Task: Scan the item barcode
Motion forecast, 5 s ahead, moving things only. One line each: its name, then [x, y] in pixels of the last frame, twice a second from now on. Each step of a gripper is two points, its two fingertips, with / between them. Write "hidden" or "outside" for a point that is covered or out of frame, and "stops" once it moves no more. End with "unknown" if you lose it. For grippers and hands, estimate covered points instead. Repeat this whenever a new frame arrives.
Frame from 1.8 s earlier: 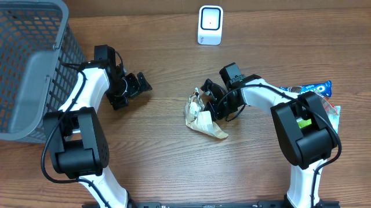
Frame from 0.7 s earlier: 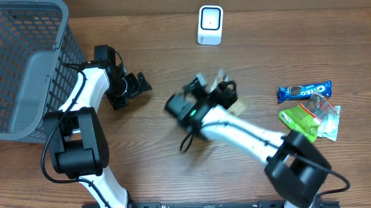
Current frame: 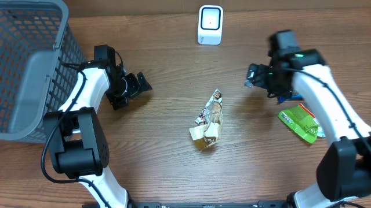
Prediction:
cream and brown snack pouch: [209, 121] [207, 122] [205, 122] [203, 120] [235, 73] [249, 32] [242, 24] [233, 24] [228, 21] [230, 14] [233, 8]
robot's right gripper: [246, 83]/[270, 91] [216, 107]/[232, 114] [205, 122]/[223, 126] [207, 121]/[207, 121] [241, 84]/[241, 84] [250, 37]/[250, 37] [246, 20]/[246, 20] [234, 28]/[234, 28] [224, 13]/[224, 13] [231, 8]/[231, 8] [232, 8]/[232, 8]

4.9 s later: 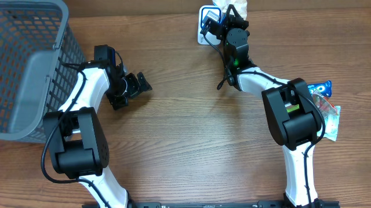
cream and brown snack pouch: [231, 8] [240, 7] [250, 6] [310, 43] [309, 84] [306, 91] stops
robot's right gripper: [232, 8]/[232, 8] [234, 9]/[234, 9] [242, 9]/[242, 9] [331, 54]/[331, 54] [317, 90]/[329, 100] [330, 68]/[354, 85] [327, 125]/[364, 140] [329, 146]/[367, 165] [326, 124]/[368, 131] [284, 112]/[316, 109] [276, 117]/[306, 117]

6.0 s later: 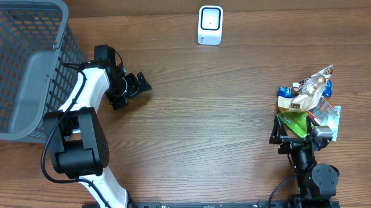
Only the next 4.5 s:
robot's left gripper: [129, 103]/[149, 89] [132, 101]/[153, 88] [96, 52]/[131, 49] [101, 86]/[137, 94] [108, 113]/[141, 117] [109, 120]/[140, 123] stops

